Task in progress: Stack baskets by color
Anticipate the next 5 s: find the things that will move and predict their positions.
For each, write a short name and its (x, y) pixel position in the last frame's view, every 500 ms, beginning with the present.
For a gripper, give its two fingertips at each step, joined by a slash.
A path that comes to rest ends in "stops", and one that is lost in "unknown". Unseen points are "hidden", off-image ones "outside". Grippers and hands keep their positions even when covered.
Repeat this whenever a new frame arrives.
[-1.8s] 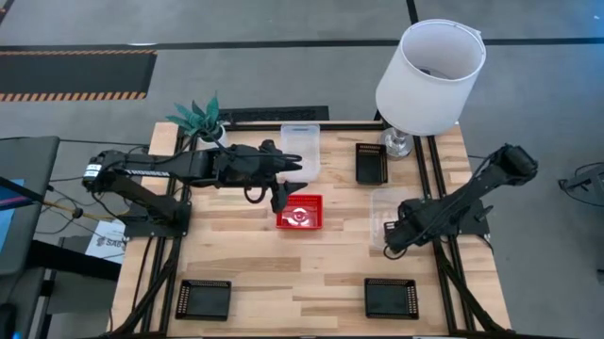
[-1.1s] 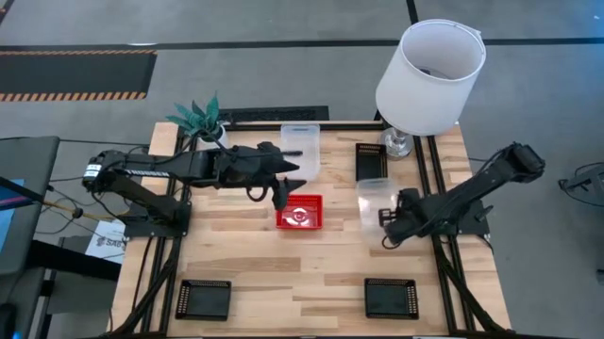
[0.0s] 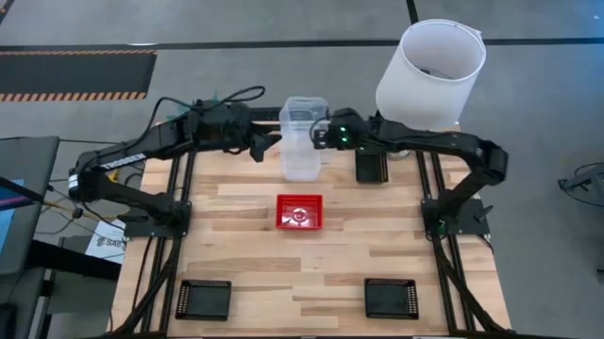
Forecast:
clear plastic basket: (305, 130) (298, 137) (303, 138) (304, 139) (303, 139) (302, 143) (301, 148) stops
robot's left gripper: (273, 129)/(281, 136) (273, 127)/(279, 135) (271, 131)/(277, 140) (272, 131)/(277, 140) (272, 131)/(277, 140) (272, 132)/(277, 140) (272, 133)/(276, 142) (260, 152)/(265, 163) (258, 192)/(258, 202) (257, 204)/(260, 213) (257, 204)/(261, 212)
robot's right gripper: (323, 138)/(323, 138) (315, 146)/(315, 146) (319, 146)/(319, 146) (319, 148)/(319, 148) (319, 148)/(320, 148) (316, 145)/(323, 147) (311, 138)/(320, 141) (324, 143)/(334, 142) (365, 175)/(374, 172) (388, 178)/(397, 177) (379, 178)/(388, 176)

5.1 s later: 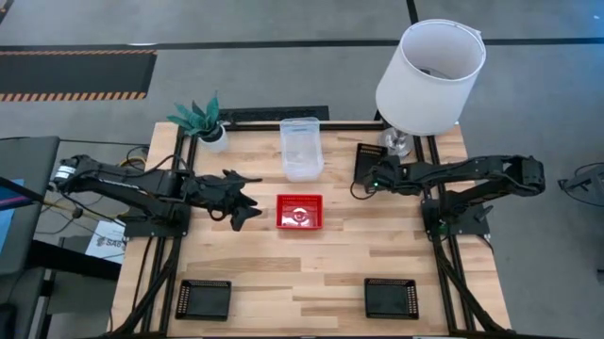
black plastic basket: (370, 165) (363, 173) (363, 226) (387, 284) (393, 299) stops
black plastic basket: (204, 300) (204, 300) (204, 300) (204, 300) (204, 300) (204, 300) (204, 300) (204, 300) (204, 300) (203, 303) (237, 292)
robot's left gripper: (257, 204)/(262, 212) (258, 212)/(262, 221) (260, 216)/(263, 226) (265, 206)/(268, 217) (268, 203)/(272, 212) (268, 203)/(272, 213) (267, 216)/(268, 225) (233, 257)/(231, 268) (219, 271)/(217, 284) (218, 287)/(216, 299) (231, 294)/(231, 294)
robot's right gripper: (380, 178)/(388, 177) (379, 181)/(380, 180) (375, 208)/(376, 207) (409, 283)/(409, 283) (404, 285)/(404, 284) (404, 287)/(403, 280) (403, 291)/(401, 279) (391, 278)/(390, 266) (381, 266)/(381, 254) (382, 267)/(382, 256) (388, 263)/(388, 254)

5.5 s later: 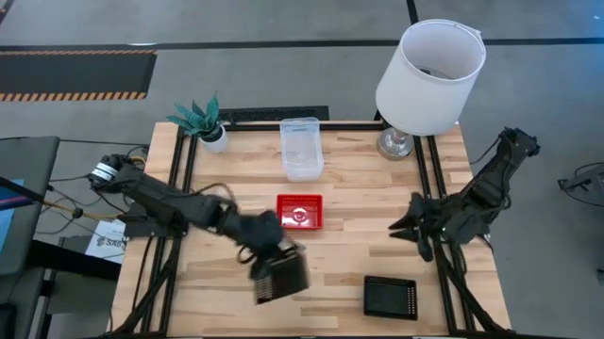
black plastic basket: (280, 278) (356, 265) (391, 284) (385, 290) (380, 295) (384, 296) (390, 296) stops
robot's left gripper: (284, 257)/(284, 257) (363, 244)/(363, 244) (398, 267)/(398, 267) (390, 267)/(390, 267) (388, 277)/(388, 277) (385, 277)/(385, 280) (379, 268)/(378, 274) (335, 235)/(334, 241) (298, 229)/(298, 236) (264, 206)/(264, 212) (246, 188)/(246, 190)
robot's right gripper: (390, 237)/(390, 230) (398, 211)/(396, 203) (419, 180)/(417, 173) (421, 173)/(419, 167) (416, 176)/(414, 170) (411, 181)/(410, 174) (411, 195)/(409, 188) (394, 220)/(392, 212) (366, 235)/(366, 227) (344, 205)/(344, 203) (347, 189)/(346, 188)

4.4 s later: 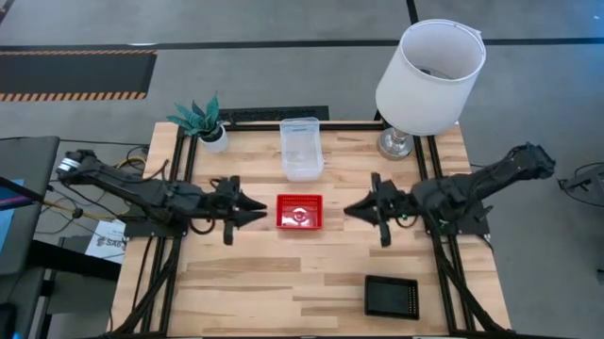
robot's left gripper: (268, 208)/(268, 214) (249, 192)/(250, 196) (233, 178)/(234, 178) (238, 185)/(238, 185) (241, 191)/(241, 191) stops
robot's right gripper: (345, 214)/(345, 211) (345, 191)/(344, 190) (351, 170)/(351, 169) (356, 172)/(356, 171) (369, 178)/(369, 177) (376, 181)/(376, 181) stops

